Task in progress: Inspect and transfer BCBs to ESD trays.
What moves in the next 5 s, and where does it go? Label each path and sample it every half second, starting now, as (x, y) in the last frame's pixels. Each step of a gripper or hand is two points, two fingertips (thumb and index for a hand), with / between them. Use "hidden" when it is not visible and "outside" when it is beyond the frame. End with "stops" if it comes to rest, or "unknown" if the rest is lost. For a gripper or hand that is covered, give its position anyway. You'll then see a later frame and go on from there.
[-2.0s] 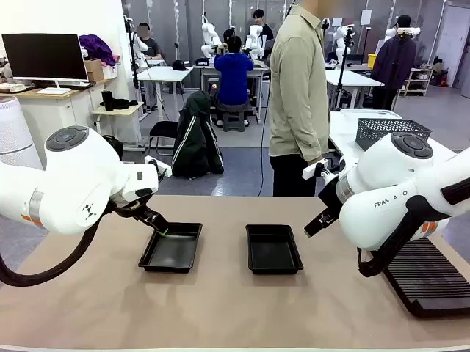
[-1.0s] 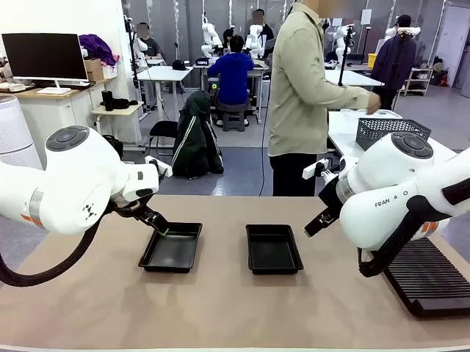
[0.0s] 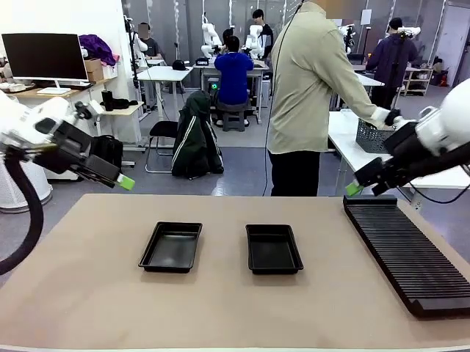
green circuit board: hidden hidden (383, 107) (374, 93) (373, 92) (371, 90) (373, 90) (376, 91) (377, 91) (373, 95) (370, 97)
hand on the left: (397, 133)/(401, 138) (393, 133)/(398, 136) (399, 109)/(405, 113) (383, 90)/(386, 94) (382, 88)/(385, 91) (380, 87)/(384, 87) (369, 94)/(372, 95) (352, 107)/(353, 111) (352, 105)/(353, 109) (358, 99)/(359, 103) (365, 94)/(367, 98)
hand on the right: outside outside outside outside outside (373, 83)/(383, 76) (371, 86)/(384, 77) (369, 92)/(386, 79) (368, 92)/(385, 81) (366, 93)/(378, 88) (364, 93)/(371, 93)
robot's left gripper: (133, 188)/(117, 185) (113, 159)/(109, 167) (92, 138)/(101, 164) (86, 146)/(97, 178) (76, 146)/(89, 180) (75, 146)/(86, 180) (75, 148)/(87, 181) (76, 149)/(88, 182) (78, 151)/(89, 185) (76, 150)/(86, 184) (76, 144)/(85, 180)
robot's right gripper: (372, 194)/(348, 193) (398, 188)/(382, 172) (416, 181)/(413, 151) (426, 184)/(432, 148) (430, 188)/(439, 152) (431, 189)/(441, 153) (430, 189)/(440, 153) (429, 191)/(437, 154) (426, 186)/(436, 149) stops

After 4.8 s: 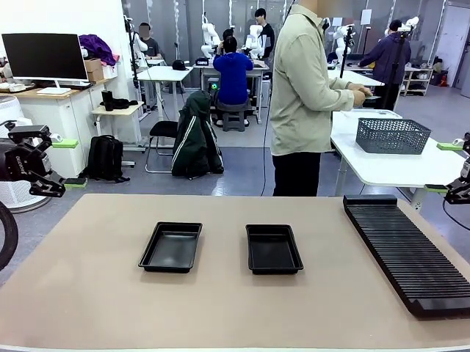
green circuit board: (369, 98) (371, 96) (372, 94) (376, 93) (381, 91) (385, 90) (385, 91) (384, 92) (377, 89) (361, 92) (359, 109)
hand on the left: (363, 95)/(365, 98) (368, 94)/(369, 98) (372, 93)/(374, 97) (377, 92)/(379, 97) (381, 91)/(384, 97) (385, 90)/(390, 97) (385, 92)/(389, 98) (383, 94)/(386, 98) (377, 90)/(380, 96) (361, 92)/(364, 100) (337, 112)/(339, 119)
hand on the right: (363, 94)/(372, 94) (364, 92)/(371, 92) (365, 90)/(370, 89) (369, 89)/(373, 88) (374, 88)/(378, 86) (379, 87)/(383, 85) outside outside (361, 73)/(365, 73) (355, 82)/(360, 83) (359, 102)/(365, 104)

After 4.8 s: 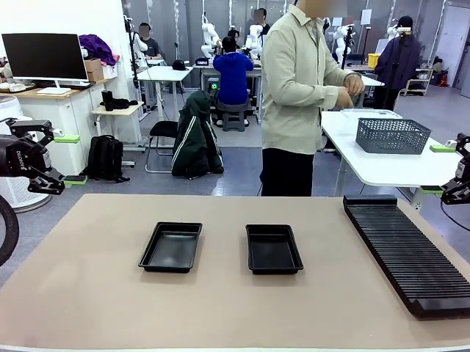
green circuit board: (350, 98) (372, 127) (393, 157) (397, 205) (398, 228) stops
hand on the left: (350, 100)/(352, 107) (317, 128)/(319, 137) (284, 156)/(285, 166) (264, 171)/(262, 181) (257, 176)/(254, 185) (243, 180)/(240, 187) (256, 179)/(254, 185) (292, 172)/(291, 178) (340, 142)/(339, 148) (384, 113)/(385, 118) (390, 132)/(396, 134)
hand on the right: (350, 91)/(355, 93) (373, 119)/(379, 121) (396, 147)/(403, 149) (400, 195)/(408, 197) (404, 222)/(411, 224) (409, 188)/(420, 194) (388, 160)/(400, 166) (349, 153)/(357, 158) (326, 149)/(331, 153) outside outside
robot's right gripper: (421, 188)/(429, 151) (421, 188)/(429, 151) (421, 188)/(429, 151) (421, 188)/(429, 151) (421, 188)/(429, 151) (421, 188)/(429, 151) (421, 188)/(429, 151) (424, 184)/(432, 147) (427, 182)/(433, 146) (450, 157)/(445, 130) (455, 142)/(450, 137)

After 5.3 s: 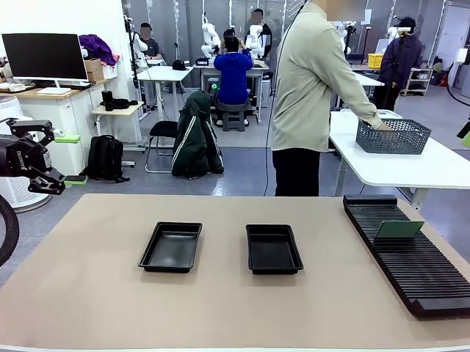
green circuit board: hidden (391, 124) (387, 99) (377, 91) (377, 91) (382, 94) stops
hand on the left: (390, 133)/(396, 136) (395, 126)/(402, 127) (394, 98)/(400, 101) (385, 87)/(389, 90) (382, 87)/(385, 91) (372, 93)/(375, 98) (370, 94)/(373, 99) (370, 95)/(372, 100) (377, 96)/(378, 100) (383, 94)/(384, 98) (383, 94)/(384, 99)
hand on the right: outside outside (347, 99)/(352, 95) (380, 80)/(389, 75) (378, 83)/(390, 77) (373, 91)/(394, 79) (372, 92)/(391, 84) (372, 93)/(387, 89) (376, 94)/(383, 94) (375, 91)/(380, 90) outside
robot's right gripper: (458, 140)/(464, 148) (447, 140)/(467, 160) (445, 144)/(467, 166) (445, 144)/(467, 166) (442, 148)/(463, 170) (428, 167)/(446, 190) (416, 184)/(433, 207) (408, 196)/(425, 219) (403, 205)/(419, 229) (402, 212)/(416, 236) (400, 214)/(414, 239)

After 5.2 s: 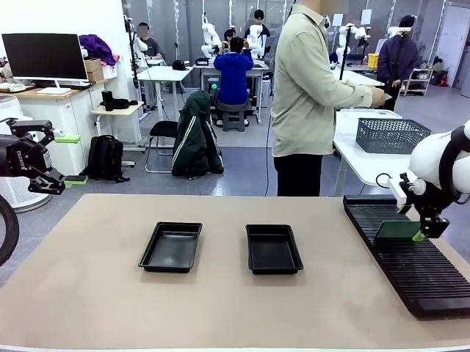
green circuit board: (399, 230) (399, 230) (399, 230) (399, 230) (399, 230) (399, 230) (399, 230) (401, 227) (416, 200) (430, 173) (441, 158)
green circuit board: (381, 97) (386, 97) (388, 94) (387, 92) (386, 92) (381, 90) (364, 93) (347, 112) (368, 130) (389, 148) (401, 180)
hand on the left: (383, 94)/(384, 99) (388, 97)/(390, 103) (390, 93)/(391, 102) (389, 92)/(389, 100) (386, 94)/(385, 100) (382, 93)/(381, 99) (365, 93)/(363, 100) (341, 115)/(342, 122) (303, 140)/(306, 146) (265, 164)/(271, 170) (250, 176)/(256, 181)
hand on the right: outside outside outside outside outside (356, 96)/(361, 96) (358, 95)/(366, 92) (345, 109)/(352, 111) (368, 124)/(375, 125) (391, 139)/(398, 138) (404, 171)/(411, 168)
robot's right gripper: (401, 215)/(414, 239) (401, 218)/(412, 239) (401, 221)/(409, 236) (402, 222)/(407, 232) (403, 224)/(406, 228) (406, 226)/(406, 226) (407, 227)/(407, 227) (409, 222)/(409, 223) (420, 201)/(420, 202) (439, 170)/(440, 170) (456, 146)/(456, 146)

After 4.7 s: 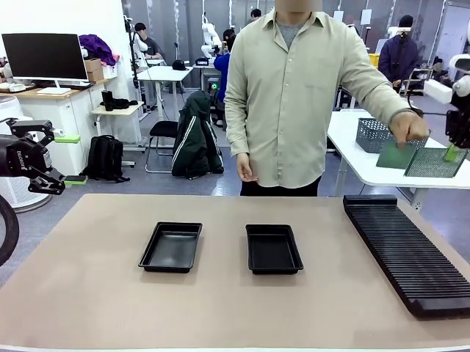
green circuit board: (436, 163) (444, 155) (452, 147) hidden hidden hidden hidden hidden hidden hidden hidden
green circuit board: (397, 155) (403, 197) (408, 238) (411, 241) stops
hand on the left: (250, 174)/(257, 180) (249, 177)/(255, 183) (248, 180)/(253, 186) (247, 180)/(251, 186) (246, 179)/(251, 186) (239, 183)/(243, 189) (231, 188)/(235, 194) (229, 192)/(228, 198) (245, 195)/(241, 201) (284, 173)/(281, 179) (330, 144)/(327, 150)
hand on the right: (400, 145)/(408, 143) (406, 188)/(413, 185) (411, 230)/(419, 227) (415, 235)/(423, 232) (413, 238)/(421, 235) (400, 207)/(408, 207) (384, 168)/(391, 171) (335, 168)/(339, 171) (320, 163)/(323, 166) outside outside
robot's right gripper: (446, 158)/(446, 158) (460, 142)/(460, 142) (468, 145)/(468, 145) outside outside outside outside outside outside outside outside

